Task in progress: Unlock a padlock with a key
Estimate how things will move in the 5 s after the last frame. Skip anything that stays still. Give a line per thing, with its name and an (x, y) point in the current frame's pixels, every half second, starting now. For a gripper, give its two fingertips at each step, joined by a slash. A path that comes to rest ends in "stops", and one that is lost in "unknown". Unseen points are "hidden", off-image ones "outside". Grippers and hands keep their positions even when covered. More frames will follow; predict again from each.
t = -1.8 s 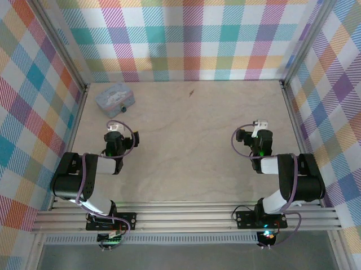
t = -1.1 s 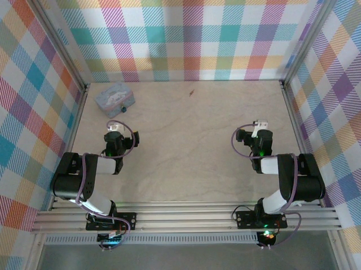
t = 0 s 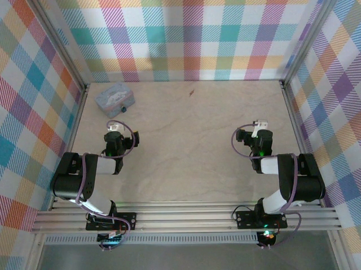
light blue tin box: (115, 100) (115, 100) (115, 100) (115, 100) (115, 100) (114, 102) (113, 103) (113, 103) (113, 103) (115, 105) (116, 115)
small blue padlock: (124, 109) (124, 109) (124, 109) (124, 109) (124, 109) (124, 110) (123, 110) (123, 110) (123, 110) (124, 113) (127, 122)
robot's left gripper: (114, 132)/(133, 131) (108, 126)/(128, 123) (92, 112)/(110, 101) (102, 116)/(113, 105) (103, 112)/(111, 102) (109, 114)/(112, 109) (117, 130)/(121, 125) (104, 117)/(112, 106) (105, 114)/(111, 104) (107, 118)/(112, 110) (110, 128)/(114, 122)
robot's right gripper: (245, 127)/(264, 129) (243, 123)/(262, 124) (239, 110)/(258, 115) (215, 112)/(233, 114) (206, 113)/(222, 115) (207, 111)/(224, 113) (207, 112)/(224, 115) (195, 122)/(212, 123) (193, 117)/(210, 119) (187, 114)/(204, 116) (167, 109)/(183, 110)

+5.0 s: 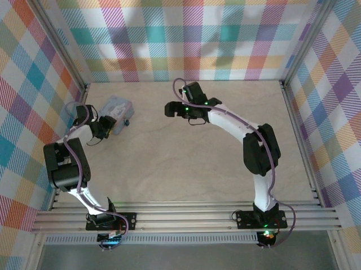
light blue tin box: (116, 115) (117, 121) (118, 127) (125, 129) (132, 132) (148, 136) (152, 139) (154, 140) (157, 137) (168, 131) (196, 128)
small blue padlock: (127, 122) (128, 128) (129, 133) (136, 137) (143, 141) (156, 148) (158, 151) (159, 152) (162, 150) (172, 145) (194, 142)
robot's left gripper: (110, 128)/(114, 122) (114, 140)/(118, 135) (100, 142)/(109, 131) (94, 118)/(102, 107) (116, 114)/(126, 107) (149, 119)/(159, 114) (128, 113)/(140, 107) (135, 152)/(142, 144) (141, 145)/(146, 140) (152, 136)/(157, 133) (180, 126)/(185, 124)
robot's right gripper: (168, 109)/(183, 110) (160, 112)/(176, 112) (149, 115)/(164, 113) (146, 118)/(161, 116) (152, 125)/(167, 124) (161, 126)/(175, 125) (163, 130)/(177, 129) (163, 132)/(176, 132) (166, 132)/(176, 132) (180, 127)/(185, 128) (208, 130)/(214, 132)

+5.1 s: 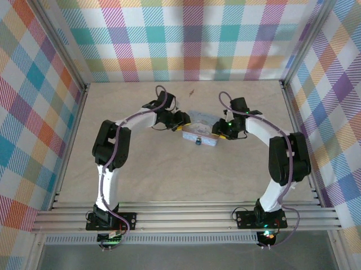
light blue tin box: (201, 128) (216, 129) stops
small blue padlock: (199, 141) (212, 142) (210, 142) (210, 142) (210, 142) (210, 142) (210, 142) (210, 142) (210, 142) hidden hidden
robot's left gripper: (186, 126)/(192, 123) (200, 124)/(209, 121) (194, 100)/(204, 98) (178, 100)/(185, 99) (177, 101)/(183, 99) (170, 105)/(175, 103) (168, 107)/(174, 105) (167, 107)/(173, 105) (159, 110)/(165, 107) (147, 116)/(153, 113) (137, 131)/(144, 128)
robot's right gripper: (214, 131)/(219, 133) (226, 131)/(235, 134) (228, 123)/(238, 126) (227, 123)/(237, 126) (195, 86)/(205, 87) (189, 84)/(198, 87) (193, 82)/(199, 87) (190, 81)/(194, 86) (182, 86)/(186, 89) (171, 99)/(171, 100) (161, 125)/(162, 125)

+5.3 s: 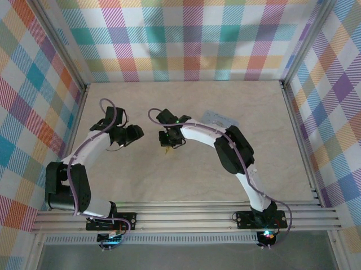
small keys on a ring: (168, 151) (168, 151) (168, 151) (168, 151) (168, 151) hidden hidden (180, 136) (180, 137) stops
robot's left gripper: (133, 137)/(141, 133) (134, 146)/(141, 142) (164, 145)/(171, 146) (165, 147)/(172, 149) (169, 147)/(169, 147) (173, 141)/(173, 141) (176, 134)/(176, 134) stops
robot's right gripper: (165, 140)/(167, 140) (167, 136)/(173, 136) (180, 142)/(186, 143) (206, 141)/(213, 142) (210, 143)/(217, 144) (208, 138)/(214, 141) (190, 134)/(196, 140) (185, 129)/(189, 135) (183, 130)/(184, 131) (183, 128)/(187, 133) (180, 132)/(182, 136)

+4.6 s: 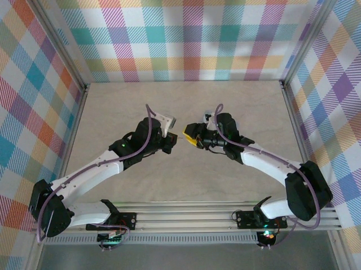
small keys on a ring: (179, 138) (178, 139) (178, 141) (177, 141) (178, 141) (178, 141) (179, 139) (180, 132) (181, 126) (182, 132) (183, 137)
robot's right gripper: (183, 128)/(187, 134) (179, 134)/(181, 136) (181, 132)/(183, 135) (182, 135)/(184, 141) (182, 132)/(184, 139) (182, 133)/(183, 139) (182, 133)/(183, 138) (182, 134)/(182, 134) (181, 120)/(181, 120) (183, 123)/(184, 123) (184, 127)/(184, 127)

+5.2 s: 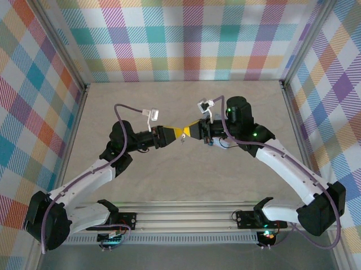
light blue tin box: (217, 129) (217, 129) (217, 129) (217, 129) (217, 129) (217, 129) (218, 126) (218, 125) (218, 125) (218, 124) (218, 120)
small keys on a ring: (183, 137) (185, 135) (186, 138) (187, 136) (183, 138) (180, 142) (179, 144) (179, 145) (180, 146) (180, 148) (179, 150)
robot's left gripper: (180, 128)/(181, 130) (183, 131)/(184, 132) (186, 132)/(187, 133) (187, 133)/(187, 133) (182, 137)/(182, 137) (178, 142)/(178, 142) (178, 143)/(178, 143) (178, 145)/(178, 145) (179, 146)/(179, 146) (179, 149)/(179, 149) (178, 150)/(178, 150)
robot's right gripper: (185, 126)/(185, 126) (187, 124)/(187, 124) (188, 124)/(188, 124) (189, 124)/(191, 123) (202, 123)/(212, 124) (205, 138)/(217, 139) (209, 135)/(218, 136) (220, 135)/(230, 137) (208, 137)/(219, 139) (209, 135)/(218, 137) (210, 134)/(212, 134)

